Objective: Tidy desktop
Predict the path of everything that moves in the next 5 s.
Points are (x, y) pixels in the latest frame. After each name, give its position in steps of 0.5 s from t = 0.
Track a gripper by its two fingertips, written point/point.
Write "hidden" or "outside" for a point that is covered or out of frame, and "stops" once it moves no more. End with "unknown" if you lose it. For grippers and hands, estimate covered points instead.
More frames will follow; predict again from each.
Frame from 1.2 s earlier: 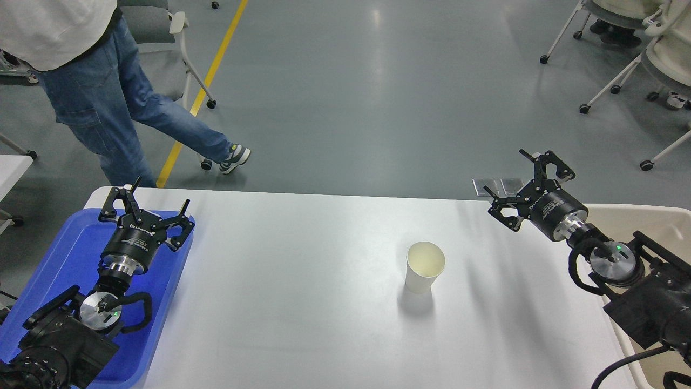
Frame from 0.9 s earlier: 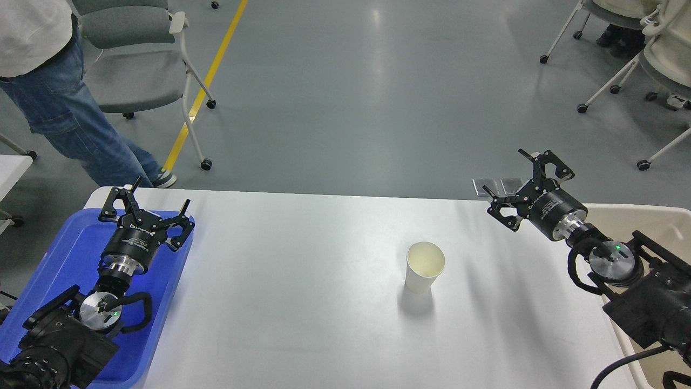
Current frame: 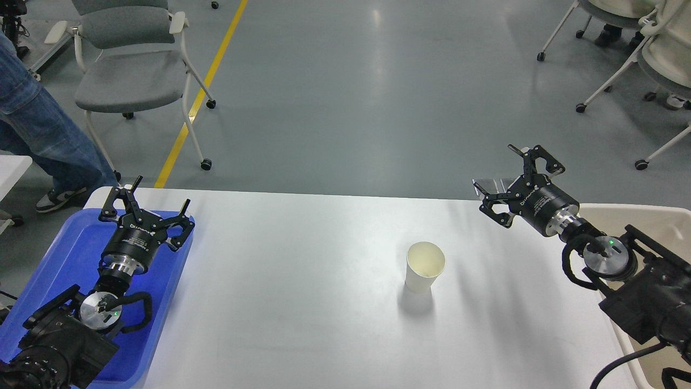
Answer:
white paper cup: (424, 267) (424, 267) (424, 267) (424, 267) (424, 267) (424, 267) (429, 266) (436, 261) (443, 237) (462, 154) (532, 92)
robot's right gripper: (511, 145)/(479, 178) (470, 115)/(451, 158) (410, 100)/(422, 143) (399, 180)/(438, 194) (411, 234)/(452, 234) (420, 251)/(460, 248) (435, 258)/(446, 258) (444, 257)/(444, 257) (450, 227)/(450, 227) (469, 149)/(469, 149) (528, 90)/(528, 90)

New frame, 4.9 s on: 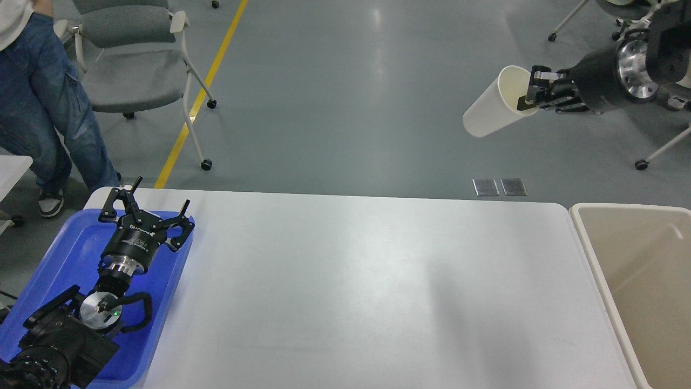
white paper cup: (500, 102) (660, 56) hidden hidden hidden hidden (641, 321) hidden hidden hidden hidden
robot's right gripper: (508, 104)/(508, 104) (686, 61)/(686, 61) outside outside outside (678, 321)/(678, 321) (686, 300)/(672, 341) outside/(689, 275) (655, 122)/(616, 158) (557, 81)/(517, 119) (482, 115)/(445, 149)

